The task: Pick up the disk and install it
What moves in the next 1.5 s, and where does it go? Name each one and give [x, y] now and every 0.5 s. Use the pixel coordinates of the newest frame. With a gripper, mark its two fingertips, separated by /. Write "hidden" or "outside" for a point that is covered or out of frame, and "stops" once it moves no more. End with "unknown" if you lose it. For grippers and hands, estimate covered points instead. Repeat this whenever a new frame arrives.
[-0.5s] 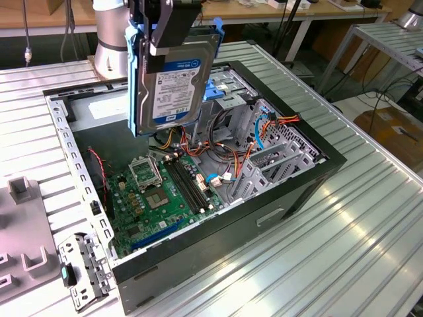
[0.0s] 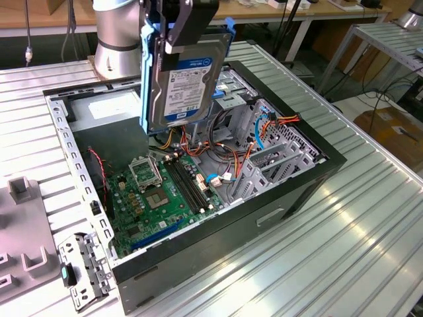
hard drive in blue caddy: [184, 77] [195, 76] [203, 74] [206, 74]
gripper: [160, 55]/[169, 68] [176, 53]/[186, 66] [187, 52]/[197, 64] [188, 51]/[198, 64]

